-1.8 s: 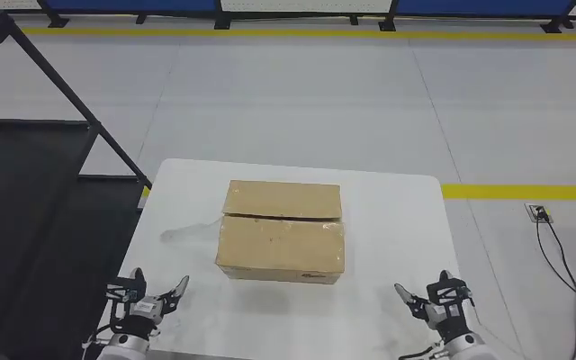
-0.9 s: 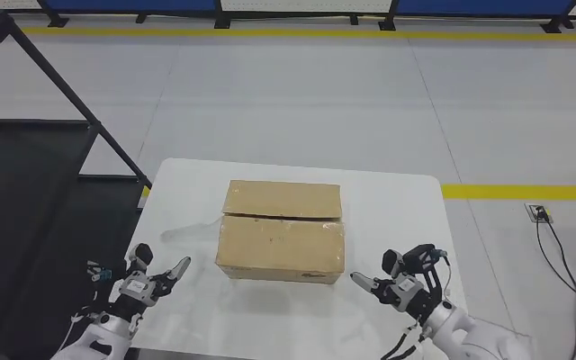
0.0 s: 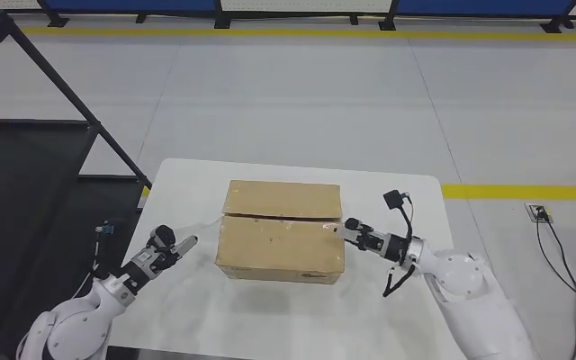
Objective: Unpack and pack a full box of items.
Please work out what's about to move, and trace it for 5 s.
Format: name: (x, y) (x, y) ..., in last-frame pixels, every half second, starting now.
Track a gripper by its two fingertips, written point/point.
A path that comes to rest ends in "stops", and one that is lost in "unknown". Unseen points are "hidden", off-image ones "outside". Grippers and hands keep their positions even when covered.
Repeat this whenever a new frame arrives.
cardboard box: (281, 232) (280, 238) (280, 244) (280, 247) (280, 247) (280, 247) (280, 242) (281, 237) stops
robot's left gripper: (167, 230)/(196, 239) (174, 230)/(203, 239) (188, 240)/(220, 259) (197, 257)/(229, 285) (198, 258)/(230, 286) (198, 258)/(230, 286) (198, 258)/(230, 286) (198, 258)/(230, 286) (200, 262)/(233, 290) (201, 265)/(234, 293) (181, 249)/(219, 272)
robot's right gripper: (335, 231)/(344, 226) (354, 258)/(342, 240) (343, 315)/(335, 284) (341, 248)/(333, 252) (337, 232)/(330, 248) (330, 188)/(323, 217) (329, 145)/(330, 175) (328, 146)/(329, 178) (319, 128)/(325, 164) (318, 135)/(326, 171) (298, 142)/(300, 176)

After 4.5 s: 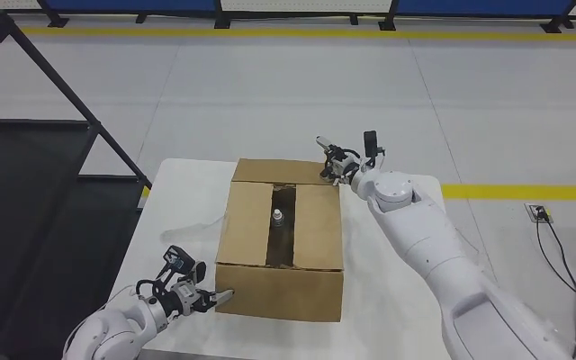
cardboard box: (281, 238) (280, 236) (280, 235) (279, 235) (278, 234) (276, 234) (272, 234) stops
robot's left gripper: (201, 265)/(234, 293) (181, 249)/(219, 272) (170, 244)/(209, 261) (176, 247)/(214, 264) (190, 246)/(230, 269) (185, 239)/(222, 249) (162, 235)/(198, 238) (145, 244)/(183, 240) (140, 247)/(181, 241) (117, 213)/(162, 216) (209, 211)/(251, 232)
robot's right gripper: (318, 135)/(326, 171) (298, 142)/(300, 176) (261, 193)/(279, 222) (249, 201)/(264, 231) (241, 175)/(245, 206) (235, 195)/(233, 222) (262, 180)/(255, 206) (297, 168)/(280, 193) (312, 171)/(292, 192) (327, 167)/(308, 188) (381, 181)/(352, 191)

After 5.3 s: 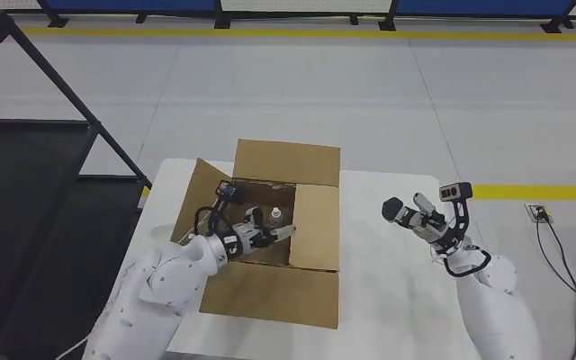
cardboard box: (269, 234) (269, 234) (270, 234) (274, 233) (276, 233) (278, 233) stops
robot's left gripper: (258, 215)/(296, 229) (270, 226)/(306, 238) (295, 236)/(328, 244) (313, 224)/(350, 249) (352, 225)/(394, 248) (357, 237)/(402, 256) (362, 225)/(408, 245) (300, 197)/(345, 217) (170, 213)/(185, 221) (147, 236)/(151, 243) (144, 237)/(146, 242)
robot's right gripper: (419, 195)/(384, 203) (426, 194)/(391, 205) (442, 194)/(404, 203) (455, 194)/(412, 201) (542, 210)/(476, 201) (546, 204)/(479, 198) (539, 182)/(474, 183) (479, 155)/(441, 160) (319, 183)/(343, 175) (294, 195)/(327, 185) (278, 233)/(314, 201)

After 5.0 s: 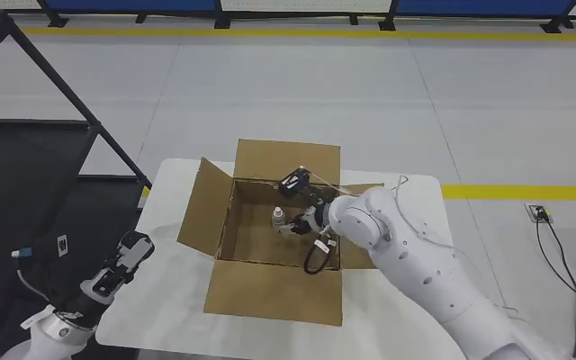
dark blue spray can: (311, 221) (311, 221) (311, 221) (301, 206) (355, 220) (408, 233) (415, 242) (415, 242) hidden hidden (415, 242)
robot's left gripper: (144, 237)/(146, 242) (143, 240)/(141, 247) (145, 241)/(142, 248) (156, 239)/(157, 247) (173, 239)/(179, 249) (185, 243)/(194, 254) (191, 242)/(202, 254) (184, 238)/(193, 248) (155, 230)/(157, 236) (121, 235)/(113, 235) (121, 235)/(113, 235)
robot's right gripper: (278, 233)/(314, 201) (288, 232)/(323, 204) (295, 225)/(316, 211) (291, 207)/(301, 200) (343, 194)/(358, 189) (417, 223)/(431, 224) (409, 236)/(422, 235) (397, 230)/(444, 232) (345, 194)/(402, 180) (259, 240)/(296, 206) (257, 232)/(293, 206)

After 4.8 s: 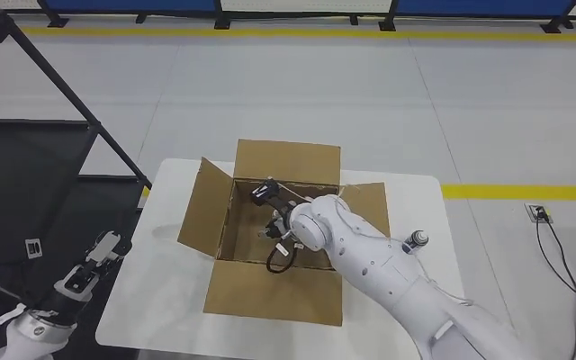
small white bottle: (278, 220) (274, 213) (270, 206) (295, 214) (360, 246) (413, 272) stops
robot's left gripper: (121, 235)/(113, 235) (121, 235)/(113, 235) (121, 235)/(113, 235) (121, 235)/(113, 235) (121, 235)/(113, 235) (121, 235)/(113, 235) (121, 235)/(113, 235) (114, 235)/(109, 232) (110, 235)/(107, 229) (108, 236)/(103, 230) (106, 238)/(100, 233)
robot's right gripper: (257, 237)/(293, 208) (266, 225)/(284, 212) (257, 205)/(264, 200) (301, 203)/(311, 198) (410, 250)/(422, 249) (410, 268)/(420, 269) (399, 256)/(442, 260) (374, 214)/(409, 212) (362, 211)/(392, 208) (345, 219)/(376, 214) (364, 223)/(406, 216)

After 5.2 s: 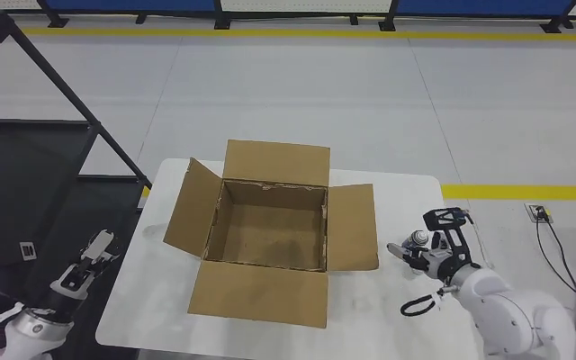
small white bottle: (416, 269) (416, 269) (419, 261) (389, 226) (334, 213) (277, 224) (268, 224) stops
robot's left gripper: (113, 236)/(107, 233) (121, 236)/(117, 234) (121, 237)/(118, 234) (118, 238)/(113, 235) (92, 247)/(80, 243) (75, 252)/(60, 247) (80, 251)/(66, 247) (91, 248)/(80, 244) (107, 245)/(100, 242) (116, 243)/(112, 240) (118, 243)/(115, 242)
robot's right gripper: (384, 247)/(435, 239) (392, 271)/(441, 272) (408, 263)/(421, 263) (408, 225)/(422, 223) (284, 201)/(293, 193) (258, 230)/(267, 220) (246, 236)/(277, 201) (239, 221)/(276, 181) (379, 218)/(440, 215) (390, 236)/(441, 242) (408, 232)/(425, 235)

